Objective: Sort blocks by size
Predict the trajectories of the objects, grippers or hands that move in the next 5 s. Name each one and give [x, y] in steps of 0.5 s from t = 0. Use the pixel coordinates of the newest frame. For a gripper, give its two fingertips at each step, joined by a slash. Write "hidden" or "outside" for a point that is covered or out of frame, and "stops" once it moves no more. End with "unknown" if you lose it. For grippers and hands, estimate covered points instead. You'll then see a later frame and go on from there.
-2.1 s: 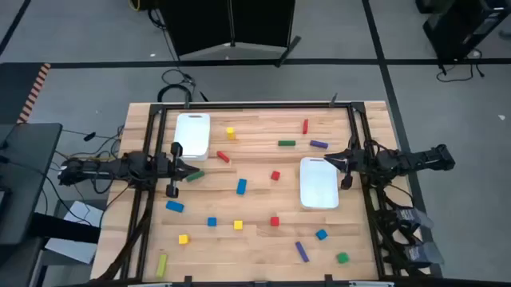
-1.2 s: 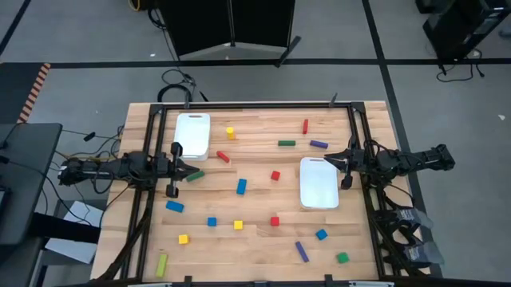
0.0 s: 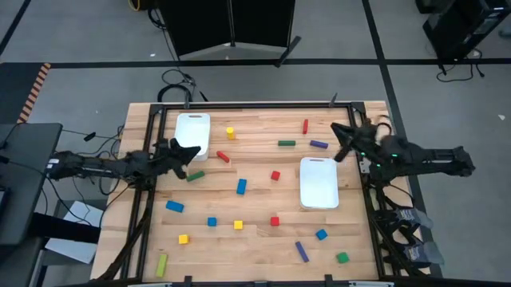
purple long block: [319, 144] [319, 144] [319, 144] [319, 144] hidden hidden hidden hidden [301, 149] [301, 172] hidden
robot's left gripper: [202, 148]/[202, 149] [206, 141]/[206, 142] [208, 143]/[208, 143] [207, 141]/[208, 142] [207, 141]/[207, 141] [207, 141]/[207, 141] [207, 141]/[207, 141] [208, 142]/[208, 142] [213, 144]/[214, 145] [214, 143]/[217, 146] [215, 146]/[219, 151]
robot's right gripper: [329, 124]/[330, 123] [317, 133]/[319, 130] [314, 148]/[318, 137] [314, 149]/[317, 138] [315, 152]/[318, 142] [317, 148]/[318, 145] [316, 147]/[317, 144] [311, 136]/[313, 132] [292, 156]/[293, 153] [301, 175]/[302, 171] [307, 182]/[310, 175]

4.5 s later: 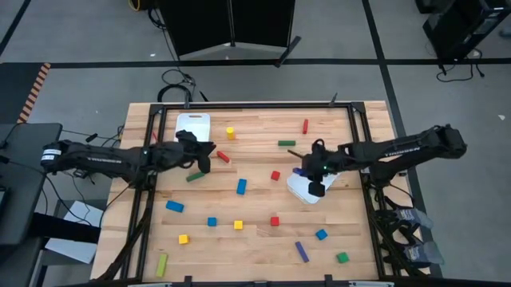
robot's left gripper: [214, 143]/[217, 146] [215, 146]/[219, 151] [221, 158]/[224, 164] [224, 178]/[226, 186] [212, 211]/[210, 220] [210, 215]/[207, 232] [214, 213]/[214, 230] [217, 214]/[217, 221] [201, 150]/[206, 156] [191, 133]/[196, 137] [199, 136]/[208, 146]
robot's right gripper: [301, 175]/[302, 171] [307, 182]/[310, 175] [295, 194]/[297, 182] [293, 198]/[294, 186] [293, 200]/[293, 187] [293, 200]/[293, 188] [292, 201]/[293, 188] [293, 201]/[293, 188] [286, 208]/[287, 196] [277, 202]/[277, 189] [275, 172]/[278, 161]

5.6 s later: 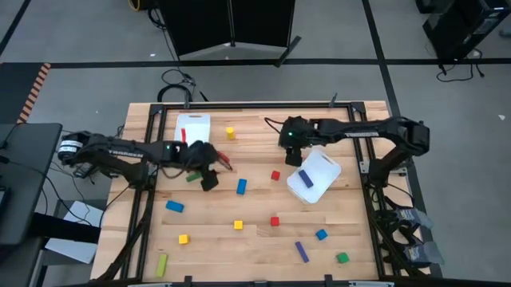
yellow cube: [238, 225] [238, 225] [238, 225] [238, 225] [238, 225] [238, 225] [238, 225] [238, 225] [239, 224] [234, 201] hidden
robot's left gripper: [216, 164]/[220, 175] [229, 186]/[229, 198] [216, 175]/[218, 186] [201, 172]/[206, 182] [199, 172]/[205, 182] [220, 190]/[222, 201] [235, 215]/[232, 230] [240, 215]/[237, 235] [242, 216]/[241, 229] [239, 201]/[239, 209] [201, 143]/[206, 149]
robot's right gripper: [286, 149]/[288, 138] [288, 149]/[290, 139] [288, 150]/[289, 143] [283, 150]/[284, 147] [296, 174]/[296, 170] [317, 179]/[319, 174] [310, 185]/[314, 169] [296, 191]/[298, 177] [290, 192]/[291, 178] [286, 187]/[288, 174] [274, 180]/[278, 166]

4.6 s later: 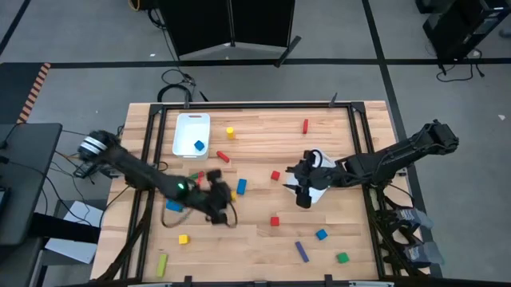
yellow cube: [232, 195] hidden hidden hidden [188, 152] hidden hidden hidden hidden hidden hidden
blue rectangular block: [241, 187] [241, 187] [241, 187] [241, 187] [241, 187] hidden [208, 191] [185, 193] stops
robot's left gripper: [232, 188]/[234, 195] [197, 138]/[202, 143] [192, 136]/[197, 140] [191, 138]/[202, 146] [201, 141]/[209, 151] [203, 149]/[208, 157] [202, 149]/[208, 158] [202, 152]/[207, 161] stops
robot's right gripper: [283, 185]/[285, 171] [273, 179]/[276, 166] [260, 189]/[263, 175] [247, 188]/[249, 174] [246, 193]/[242, 179] [244, 193]/[236, 182] [241, 190]/[234, 178] [218, 168]/[220, 154] [222, 164]/[226, 151] [225, 161]/[226, 156] [226, 165]/[226, 161]

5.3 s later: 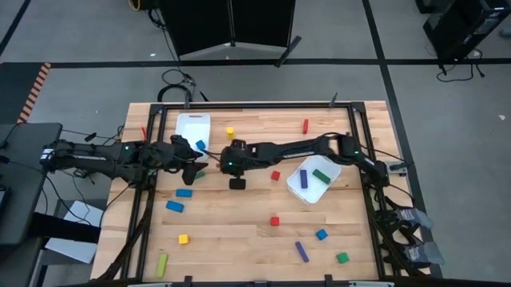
red long block: [223, 165] hidden [307, 167] hidden hidden hidden hidden hidden hidden hidden [315, 175]
green long block: [195, 175] [195, 175] hidden hidden hidden hidden [213, 183] [215, 184] [216, 185] [228, 183] [257, 178]
robot's left gripper: [203, 156]/[208, 165] [207, 172]/[211, 183] [203, 180]/[207, 191] [197, 178]/[202, 188] [193, 176]/[199, 186] [194, 175]/[200, 184] [209, 184]/[212, 192] [213, 185]/[216, 194] [214, 182]/[217, 191] [218, 189]/[219, 192] [254, 181]/[255, 184]
robot's right gripper: [228, 168]/[228, 165] [260, 167]/[260, 163] [307, 172]/[309, 169] [302, 176]/[307, 168] [292, 176]/[298, 166] [292, 176]/[298, 166] [292, 176]/[297, 166] [292, 176]/[297, 166] [292, 175]/[297, 166] [291, 175]/[295, 165] [285, 182]/[287, 170]

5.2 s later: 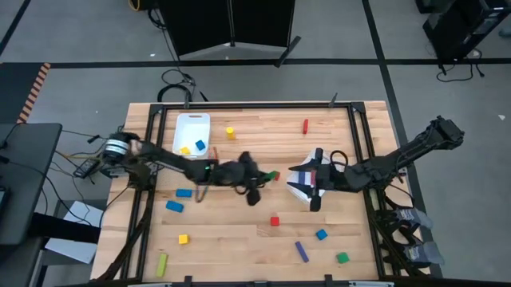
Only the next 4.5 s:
green long block: [269, 176] hidden [311, 191] stops
red cube: [275, 175] hidden hidden hidden hidden hidden hidden hidden hidden [196, 137]
robot's left gripper: [271, 176]/[272, 179] [308, 175]/[309, 179] [296, 173]/[298, 178] [248, 163]/[249, 164] [223, 161]/[223, 163] [218, 166]/[218, 168] [210, 167]/[210, 168] [207, 166]/[207, 167] [194, 158]/[193, 159] [192, 157]/[191, 159]
robot's right gripper: [287, 182]/[289, 168] [289, 185]/[290, 171] [292, 194]/[292, 179] [273, 186]/[276, 174] [269, 184]/[272, 171] [271, 181]/[274, 167] [274, 182]/[277, 171] [248, 177]/[249, 171] [211, 144]/[214, 139] [190, 139]/[193, 134]

